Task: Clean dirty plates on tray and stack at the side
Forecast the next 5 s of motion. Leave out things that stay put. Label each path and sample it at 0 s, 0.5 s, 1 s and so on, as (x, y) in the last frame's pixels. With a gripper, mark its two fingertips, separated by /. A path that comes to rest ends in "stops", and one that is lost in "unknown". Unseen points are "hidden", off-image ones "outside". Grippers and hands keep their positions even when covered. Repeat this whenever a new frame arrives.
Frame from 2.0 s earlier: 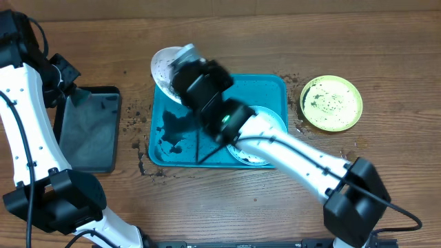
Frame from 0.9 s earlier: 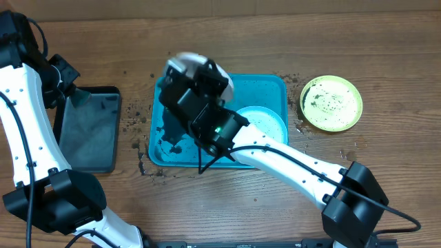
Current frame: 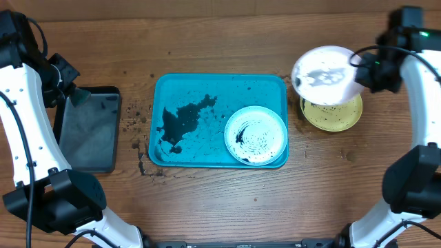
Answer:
pale pink plate: (328, 75) (332, 102) stops
light blue plate: (256, 136) (256, 136) (256, 136) (256, 136) (256, 136) (255, 136) (253, 135) (246, 130) (227, 114) (223, 116) (225, 121)
green sponge: (79, 96) (79, 96) (83, 94) (85, 93) (88, 92) (89, 92) (89, 91) (98, 88) (126, 80) (197, 99) (216, 110)
robot's left gripper: (72, 90)/(72, 90) (72, 91)/(72, 90) (77, 89)/(77, 88) (78, 88)/(78, 88) (83, 86)/(83, 86) (83, 86)/(83, 86) (83, 85)/(83, 85) (83, 85)/(83, 85) (126, 72)/(126, 72) (197, 92)/(198, 92) (217, 102)/(217, 102)
robot's right gripper: (363, 84)/(363, 84) (360, 100)/(377, 109) (297, 96)/(315, 98) (282, 125)/(291, 124) (277, 119)/(285, 118) (275, 121)/(282, 119) (278, 140)/(286, 139) (280, 139)/(281, 139) (255, 114)/(255, 114) (250, 117)/(252, 117) (253, 122)/(253, 122)

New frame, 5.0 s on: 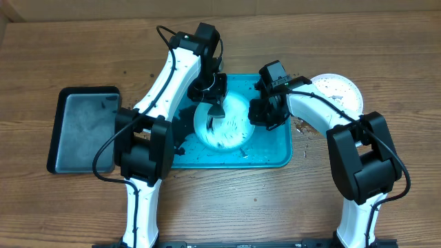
light blue plate: (225, 121) (225, 122) (225, 122) (226, 119) (225, 123) (218, 120) (218, 108) (204, 94) (194, 81) (203, 80) (241, 74)
green sponge: (216, 110) (224, 124) (218, 128) (220, 118) (229, 127) (197, 124) (125, 89) (82, 105) stops
robot's left gripper: (217, 102)/(217, 102) (226, 118)/(226, 118) (204, 124)/(204, 124) (223, 109)/(223, 109) (231, 125)/(231, 125) (191, 119)/(192, 119) (113, 80)/(114, 80) (75, 99)/(75, 99) stops
robot's right gripper: (253, 122)/(253, 122) (254, 122)/(254, 122) (254, 122)/(254, 122) (255, 121)/(255, 121) (254, 122)/(254, 122) (249, 122)/(249, 122) (248, 100)/(249, 100) (230, 84)/(230, 84) (209, 61)/(209, 61) (217, 77)/(217, 77) (286, 57)/(286, 57)

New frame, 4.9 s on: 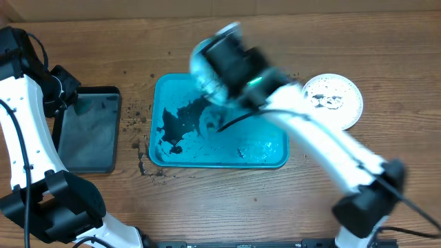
light blue plate: (219, 72) (329, 81) (329, 94) (341, 94) (331, 102) stops
green sponge: (81, 105) (81, 105) (81, 105) (81, 105) (81, 103) (82, 125) (89, 131) (87, 129) (80, 124) stops
robot's left gripper: (75, 99)/(75, 99) (75, 99)/(75, 99) (75, 99)/(75, 99) (75, 99)/(75, 99) (74, 97)/(74, 97) (82, 120)/(82, 120) (83, 129)/(85, 126) (83, 130)/(91, 118) (75, 119)/(89, 110) (76, 145)/(112, 127) (92, 167)/(125, 148)
robot's right gripper: (253, 61)/(253, 61) (362, 90)/(362, 90) (359, 104)/(359, 104) (372, 106)/(373, 106) (333, 98)/(346, 104) (270, 95)/(288, 97) (245, 96)/(269, 95) (243, 95)/(272, 94) (273, 95)/(312, 90) (283, 79)/(325, 79) (286, 84)/(328, 84)

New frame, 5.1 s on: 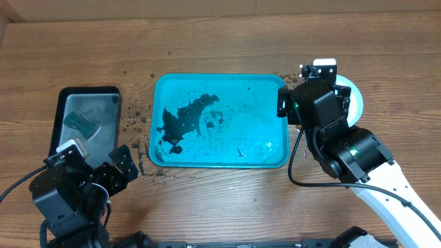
robot's left gripper: (92, 167)/(125, 148) (93, 168)/(125, 148) (93, 168)/(125, 148) (93, 168)/(125, 148) (93, 168)/(125, 148) (93, 168)/(125, 148) (96, 165)/(130, 147) (138, 137)/(175, 145) (128, 140)/(166, 143) (127, 145)/(164, 146) (127, 145)/(164, 146)
robot's right gripper: (287, 89)/(329, 88) (303, 101)/(340, 103) (321, 125)/(355, 125) (327, 135)/(361, 136) (322, 139)/(358, 138) stops

